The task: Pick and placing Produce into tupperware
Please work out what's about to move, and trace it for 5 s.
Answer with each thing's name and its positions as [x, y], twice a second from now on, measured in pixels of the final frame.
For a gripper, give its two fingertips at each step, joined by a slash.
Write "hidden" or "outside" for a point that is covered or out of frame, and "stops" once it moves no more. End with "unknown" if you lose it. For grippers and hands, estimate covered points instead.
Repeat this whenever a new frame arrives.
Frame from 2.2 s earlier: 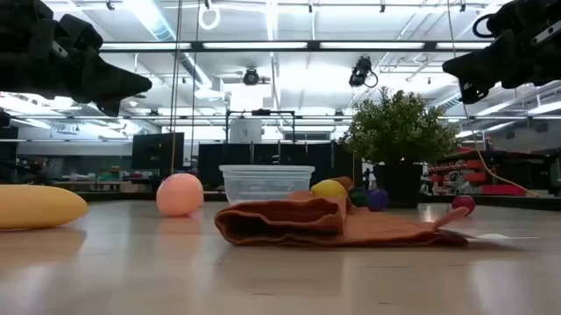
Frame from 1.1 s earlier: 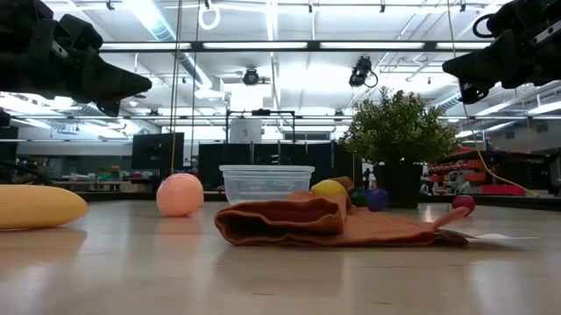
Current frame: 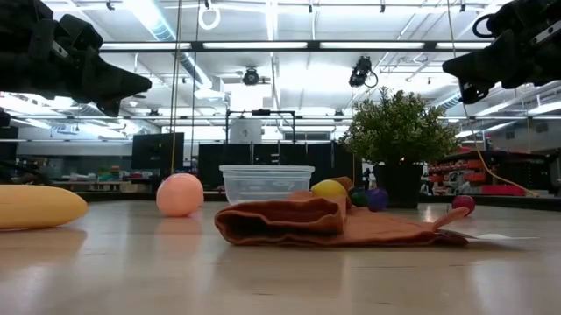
robot's left gripper: [150, 87]/[149, 85] [150, 87]/[149, 85] [150, 87]/[149, 85] [150, 87]/[149, 85] [150, 87]/[149, 85] [150, 86]/[149, 84] [152, 52]/[150, 49] [140, 25]/[140, 24] [139, 20]/[138, 17] outside outside
robot's right gripper: [444, 68]/[443, 69] [444, 68]/[443, 69] [444, 68]/[443, 69] [444, 68]/[443, 68] [444, 68]/[443, 68] [443, 68]/[443, 69] [434, 45]/[434, 46] [432, 28]/[432, 29] [423, 26]/[422, 29] [428, 5]/[427, 8] outside

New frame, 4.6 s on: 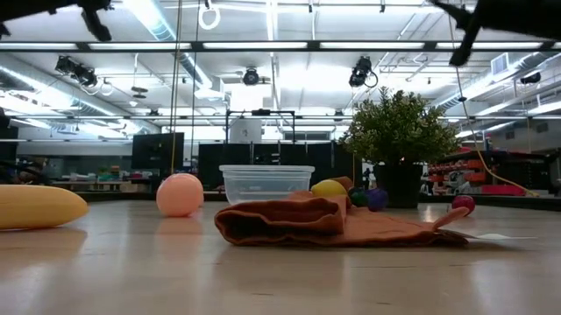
robot's left gripper: outside outside outside [148, 18]/[141, 2] [119, 61]/[111, 48] [74, 83]/[75, 67] [35, 123]/[27, 104] [36, 149]/[25, 141] [16, 151]/[6, 144] [23, 159]/[15, 148] outside
robot's right gripper: outside outside outside outside outside/[448, 0] [450, 5]/[448, 19] [452, 7]/[447, 19] [447, 9]/[443, 21] [439, 13]/[439, 25] stops

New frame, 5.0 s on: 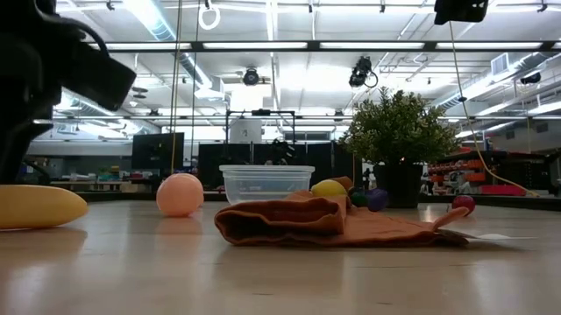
yellow toy corn cob: [10, 207] [6, 208] [5, 208] [5, 209] [7, 209] [14, 203] [43, 175] [96, 154] [196, 132] [278, 104] [286, 97]
robot's left gripper: outside outside outside outside outside outside [21, 179]/[2, 174] [94, 166]/[86, 162] [197, 146]/[202, 135] [283, 112]/[293, 100] [293, 97]/[303, 85]
robot's right gripper: [439, 12]/[440, 24] [439, 12]/[439, 24] [439, 12]/[439, 24] [439, 12]/[439, 24] [439, 12]/[439, 24] [439, 12]/[439, 24] [439, 12]/[439, 24] [439, 12]/[440, 24] [439, 12]/[439, 24] [444, 8]/[444, 21] [446, 3]/[446, 15]

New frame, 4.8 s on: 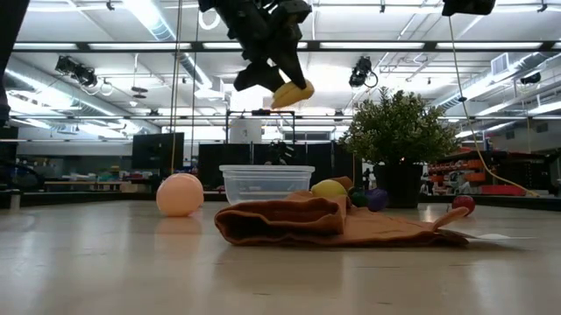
yellow toy corn cob: [293, 94] [276, 103] [259, 113] [259, 139] [262, 154] [265, 159] [270, 163] [282, 162] [283, 165] [281, 176] [283, 183]
robot's left gripper: [293, 99]/[303, 88] [282, 103]/[290, 93] [255, 120]/[261, 113] [260, 148]/[265, 142] [264, 159]/[269, 155] [274, 155]/[278, 152] [271, 169]/[276, 166] [279, 168]/[288, 165] [277, 174]/[287, 172] [276, 188]/[285, 186] [283, 187]/[294, 185]
robot's right gripper: [448, 3]/[448, 16] [441, 1]/[441, 13] outside/[429, 9] outside/[426, 7] outside/[424, 8] outside/[425, 12] stops

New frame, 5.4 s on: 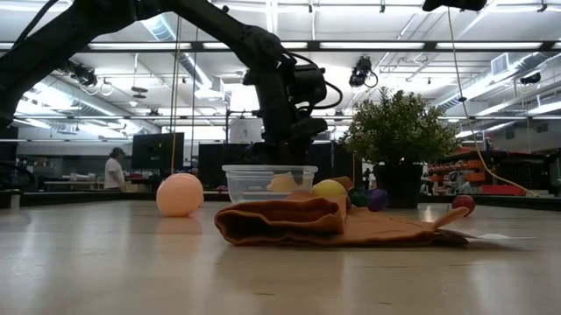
yellow toy corn cob: [287, 182] [286, 182] [282, 191] [287, 190] [288, 192] stops
robot's left gripper: [288, 186]/[299, 184] [286, 187]/[297, 184] [281, 194]/[292, 192] [286, 195]/[298, 193] [286, 195]/[297, 193] [285, 195]/[297, 193] [285, 195]/[297, 194] stops

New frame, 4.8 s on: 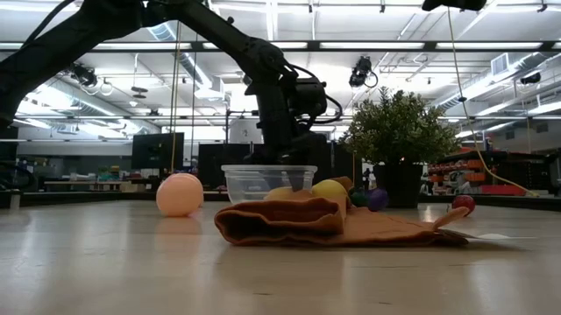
robot's left gripper: [281, 199]/[298, 196] [279, 194]/[294, 191] [289, 163]/[303, 159] [279, 128]/[290, 123] [263, 95]/[272, 86] [256, 45]/[267, 29] [224, 67]/[234, 55] [171, 124]/[181, 124] [154, 134]/[180, 129] [147, 158]/[189, 149] [163, 159]/[210, 147]

